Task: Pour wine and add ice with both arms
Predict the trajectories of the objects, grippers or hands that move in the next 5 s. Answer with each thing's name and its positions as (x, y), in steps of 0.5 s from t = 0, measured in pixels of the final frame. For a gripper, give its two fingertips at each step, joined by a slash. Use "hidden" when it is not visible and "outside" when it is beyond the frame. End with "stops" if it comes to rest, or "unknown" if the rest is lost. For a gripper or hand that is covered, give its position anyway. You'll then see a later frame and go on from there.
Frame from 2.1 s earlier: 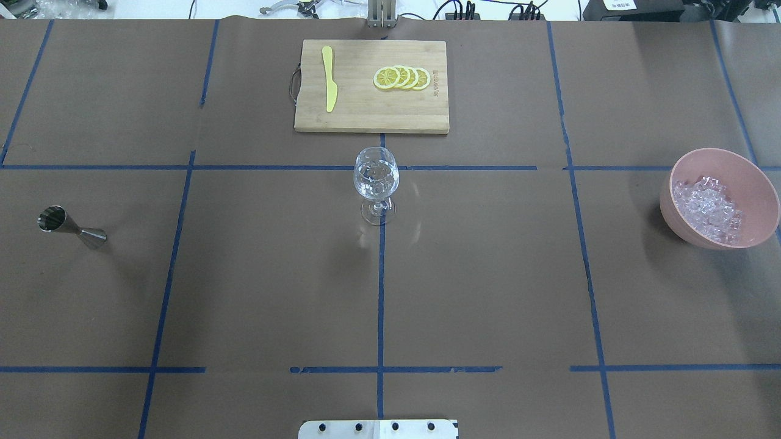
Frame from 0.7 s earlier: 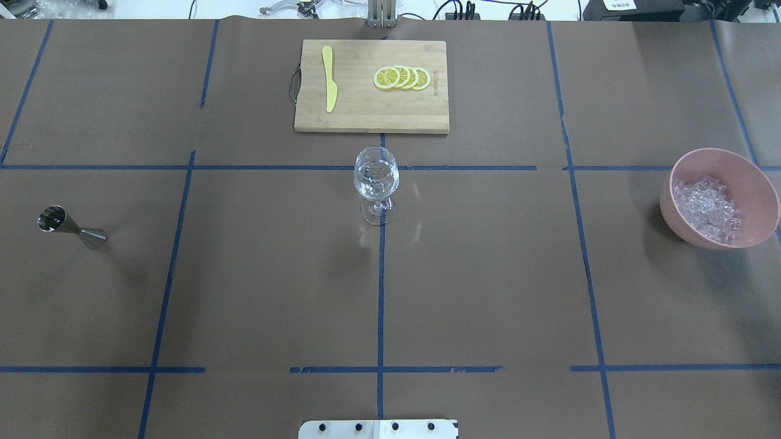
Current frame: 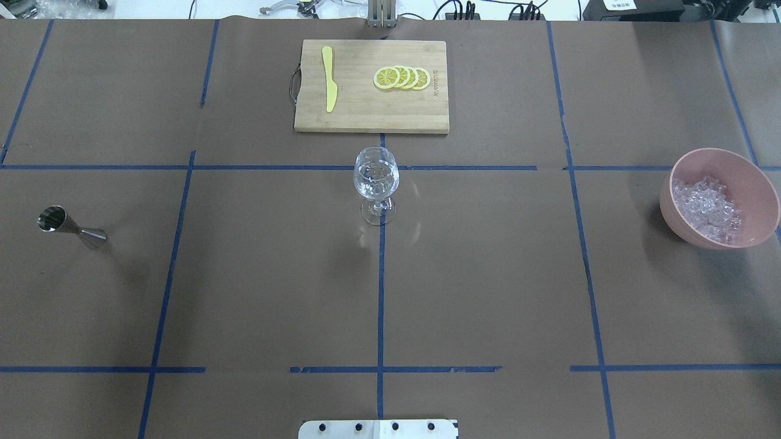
robot's left gripper: outside outside outside outside outside outside outside outside outside/(18, 156) (6, 196)/(57, 198) (38, 213)/(86, 215)
robot's right gripper: outside outside (757, 174)/outside (728, 180)/(775, 177) (754, 206)/outside outside outside outside stops

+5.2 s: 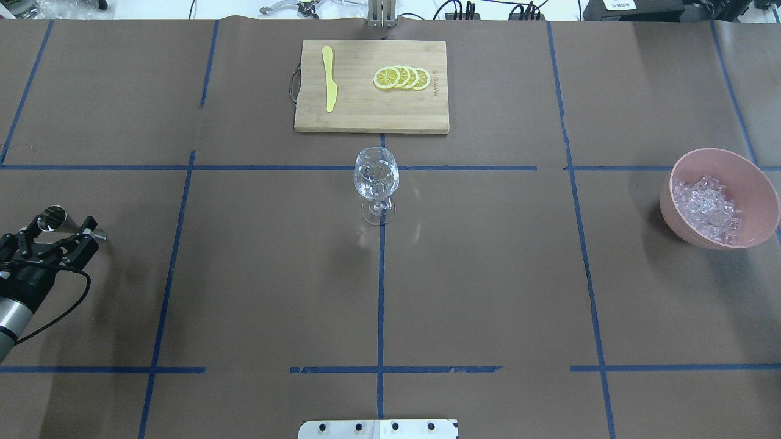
steel jigger: (71, 226) (71, 226) (71, 226) (71, 226) (71, 224) (77, 220) (87, 215) (98, 209) (137, 207) (208, 210) (279, 213)
robot's left gripper: (46, 217)/(93, 219) (55, 224)/(99, 225) (58, 222)/(96, 223) (68, 220)/(93, 220) (74, 220)/(94, 220) (77, 219)/(88, 219) (79, 215)/(89, 215) (97, 205)/(107, 207) (139, 199)/(148, 203) (216, 209)/(223, 219) (294, 214)/(300, 224)

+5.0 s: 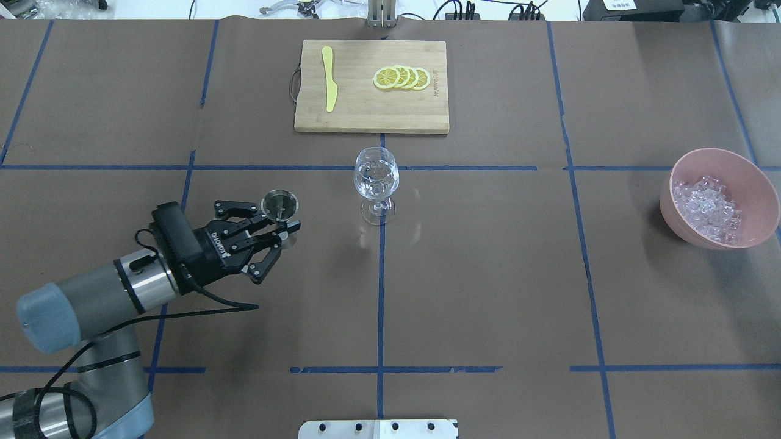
steel jigger: (282, 213) (337, 178) (332, 159) (331, 162) (337, 164) (342, 164) stops
robot's left gripper: (298, 213)/(304, 223) (348, 186)/(354, 196) (336, 167)/(342, 176) (333, 170)/(340, 179) (338, 174)/(345, 183) (342, 174)/(349, 183) stops

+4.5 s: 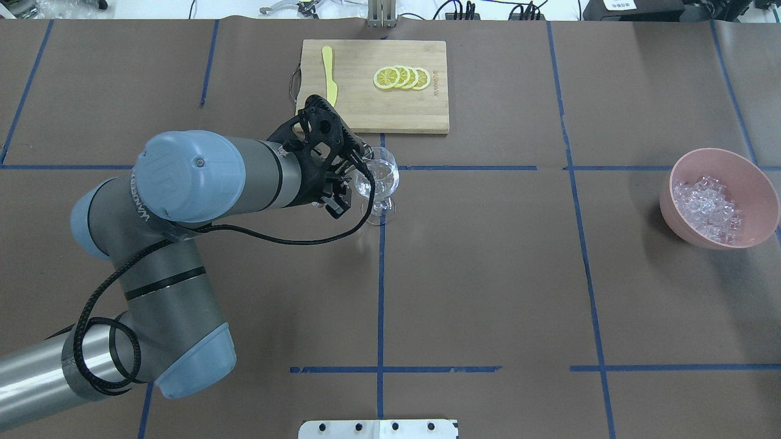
steel jigger: (347, 165) (346, 166) (345, 167) (344, 167) (343, 166) (343, 166) (342, 164) (340, 162) (312, 135) (263, 107) (168, 130)
robot's left gripper: (340, 172)/(348, 181) (345, 170)/(352, 180) (339, 170)/(346, 180) (338, 169)/(345, 180) (340, 169)/(346, 180) (330, 170)/(336, 181) (325, 166)/(330, 178) (325, 163)/(331, 174) (308, 131)/(315, 143) (266, 117)/(274, 127) (175, 146)/(184, 153)

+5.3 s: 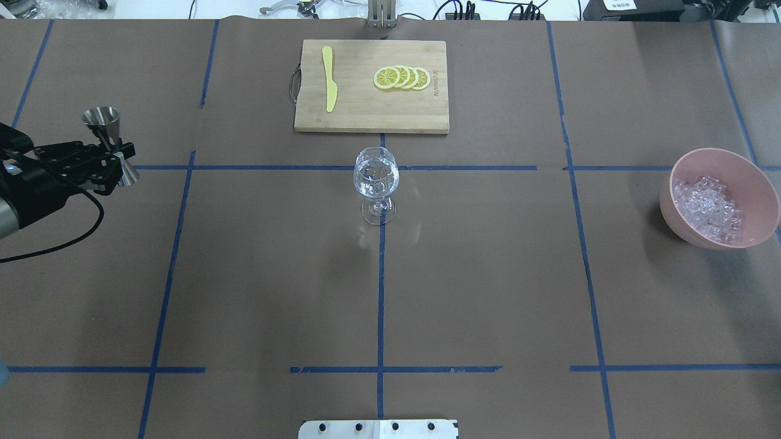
steel jigger: (110, 144) (117, 163) (124, 182) (129, 198) (128, 209) (134, 223) (137, 227) (141, 229) (140, 235) stops
robot's left gripper: (123, 144)/(133, 148) (96, 160)/(107, 162) (131, 182)/(141, 183) (141, 199)/(151, 200) (138, 205)/(149, 206) (144, 219)/(154, 220) (147, 225)/(157, 226) (151, 225)/(161, 227) (149, 225)/(161, 227) (137, 226)/(166, 229) (125, 226)/(169, 231)

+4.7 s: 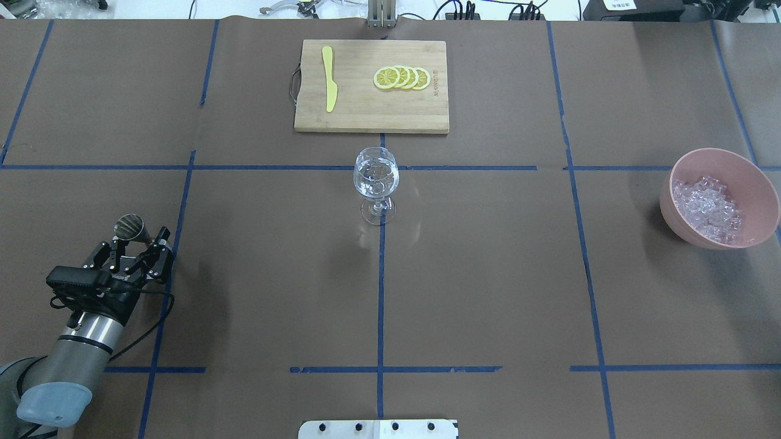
robot's left gripper: (137, 226)/(167, 229) (108, 223)/(153, 228) (96, 209)/(141, 217) (94, 176)/(138, 197) outside/(38, 155) outside outside outside outside stops
robot's right gripper: outside outside outside outside outside outside (760, 194)/outside (729, 197)/(775, 198) (698, 199)/(736, 200) (690, 198)/(721, 199) (688, 199)/(718, 200)

